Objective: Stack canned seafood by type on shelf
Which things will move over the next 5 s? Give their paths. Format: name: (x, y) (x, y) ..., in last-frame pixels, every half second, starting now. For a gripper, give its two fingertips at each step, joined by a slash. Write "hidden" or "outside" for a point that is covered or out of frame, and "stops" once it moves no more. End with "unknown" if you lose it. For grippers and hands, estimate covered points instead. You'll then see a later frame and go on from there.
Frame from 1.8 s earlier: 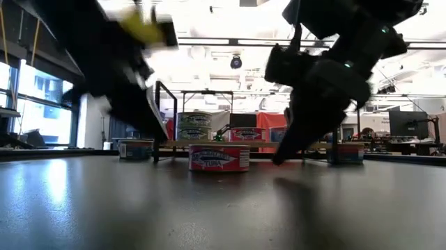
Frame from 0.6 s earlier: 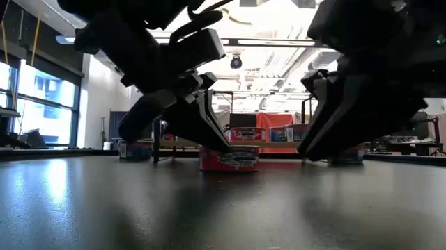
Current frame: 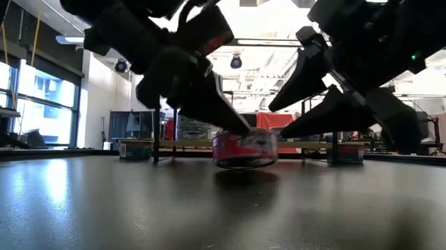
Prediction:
red tuna can: (245, 149) (254, 141) (260, 99) (254, 87) (245, 112) (243, 124) (243, 128) stops
left gripper: (246, 135)/(250, 129) (257, 122)/(261, 115) (211, 121)/(214, 117) (170, 119)/(173, 115) (154, 114)/(156, 109) (152, 111)/(155, 106) (150, 110)/(154, 104) (148, 108)/(152, 102) outside (134, 39)/(137, 35) (123, 109)/(127, 107)
right gripper: (280, 135)/(270, 109) (268, 153)/(263, 114) (267, 105)/(267, 76) (256, 90)/(259, 70) (245, 115)/(247, 98) (242, 122)/(244, 106) (264, 98)/(260, 87) (308, 73)/(295, 71) (372, 110)/(351, 107) (425, 99)/(407, 91) (412, 127)/(396, 122)

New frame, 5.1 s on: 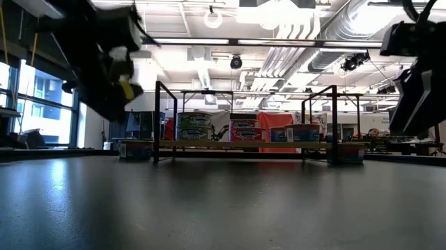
blue Wild Planet can: (136, 151) (136, 151) (123, 151) (158, 153) (220, 157) (245, 158) (259, 155) (277, 145) (290, 138) (293, 126) (287, 85)
left gripper: (120, 126)/(124, 125) (128, 136)/(133, 136) (123, 140)/(127, 139) (162, 137)/(167, 135) (223, 131)/(230, 126) (215, 125)/(228, 113) (238, 138)/(248, 129) (272, 120)/(279, 114) (289, 105)/(295, 98) (285, 92)/(291, 86) (210, 86)/(214, 82)
right gripper: (406, 135)/(391, 131) (406, 138)/(390, 133) (404, 135)/(388, 132) (388, 118)/(375, 116) (366, 98)/(357, 97) (355, 103)/(335, 96) (365, 88)/(319, 59) (396, 49)/(349, 26) (387, 126)/(336, 86) (319, 139)/(303, 84) (296, 88)/(291, 58)

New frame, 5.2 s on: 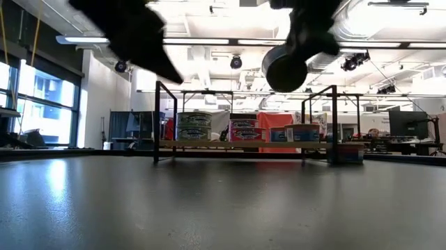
blue Wild Planet can: (284, 68) (285, 103) (286, 113) (285, 118) stops
red tuna can: hidden hidden hidden hidden hidden hidden (166, 162) (205, 161) (217, 160) (232, 155) (249, 147)
left gripper: (180, 84)/(183, 81) (163, 111)/(167, 106) (164, 111)/(168, 106) (170, 105)/(174, 100) (167, 98)/(171, 93) outside (152, 90)/(157, 85) (193, 115)/(202, 106) (205, 149)/(213, 138) (229, 146)/(236, 139) (250, 130)/(256, 124)
right gripper: (287, 68)/(286, 47) (285, 101)/(282, 89) (284, 115)/(283, 101) (282, 107)/(280, 92) (270, 98)/(267, 88) (278, 115)/(273, 109) (275, 117)/(270, 112) (278, 114)/(273, 107) (278, 101)/(273, 96) (296, 115)/(268, 102) (280, 148)/(264, 111)

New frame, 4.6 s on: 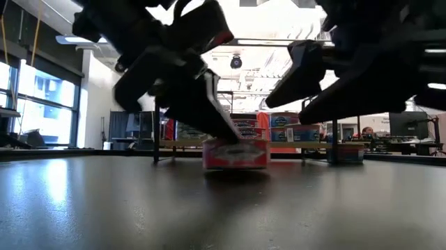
red tuna can: (236, 154) (252, 145) (261, 134) (281, 103) (262, 82) (260, 93) (256, 102) (251, 111) (248, 117) (248, 120) (247, 121)
left gripper: (235, 143)/(242, 138) (254, 126)/(259, 120) (245, 115)/(251, 109) (191, 119)/(196, 114) (162, 109)/(165, 103) (160, 102)/(162, 93) (160, 98)/(163, 89) (160, 95)/(163, 85) (160, 92)/(163, 82) stops
right gripper: (300, 119)/(267, 104) (275, 155)/(263, 113) (273, 137)/(274, 107) (285, 101)/(290, 78) (258, 83)/(267, 66) (256, 95)/(263, 77) (247, 106)/(258, 87) (239, 117)/(252, 97) (238, 124)/(249, 104) (249, 125)/(248, 104) (316, 99)/(300, 90)

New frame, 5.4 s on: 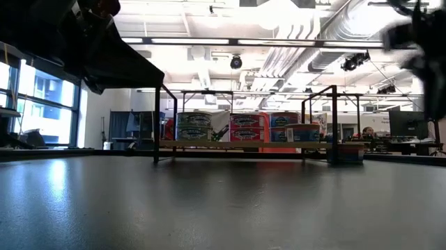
blue Wild Planet can: (345, 153) (345, 153) (345, 153) (345, 153) (361, 150) (384, 144) (394, 144) (394, 144) (387, 144) (383, 145) (363, 141)
left gripper: (161, 86)/(164, 75) (179, 66)/(183, 54) (191, 51)/(194, 40) (193, 47)/(195, 36) (193, 46)/(195, 34) (193, 42)/(196, 30) (194, 32)/(196, 19) (193, 33)/(195, 20) (193, 32)/(195, 19) (191, 38)/(192, 24) (185, 36)/(184, 21)
right gripper: (433, 122)/(427, 119) (393, 119)/(389, 116) (369, 131)/(366, 127) (358, 142)/(354, 138) (359, 142)/(355, 139) (365, 133)/(361, 130) (355, 96)/(352, 93) (360, 94)/(357, 92) (382, 123)/(372, 119) (390, 143)/(372, 139) (362, 142)/(355, 137)

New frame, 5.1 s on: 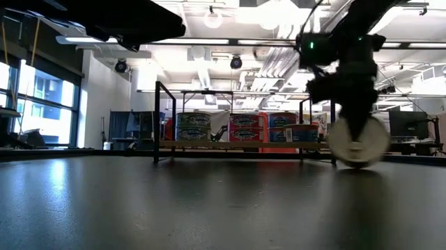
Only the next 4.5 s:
blue Wild Planet can: (358, 140) (282, 114) (270, 104) (258, 95) (255, 76) (251, 67) (219, 49) (205, 16) (211, 1) (224, 2)
left gripper: (184, 35)/(183, 19) (189, 66)/(192, 60) (215, 88)/(221, 68) (242, 111)/(251, 75) (252, 99)/(256, 58) (255, 92)/(244, 45) (217, 55)/(204, 40) (205, 16)/(195, 13) (209, 1)/(201, 0) (221, 0)/(214, 0)
right gripper: (355, 140)/(351, 135) (277, 103)/(290, 124) (267, 90)/(281, 117) (257, 78)/(272, 109) (264, 58)/(258, 93) (267, 44)/(260, 92) (284, 74)/(283, 121) (285, 47)/(290, 44) outside outside

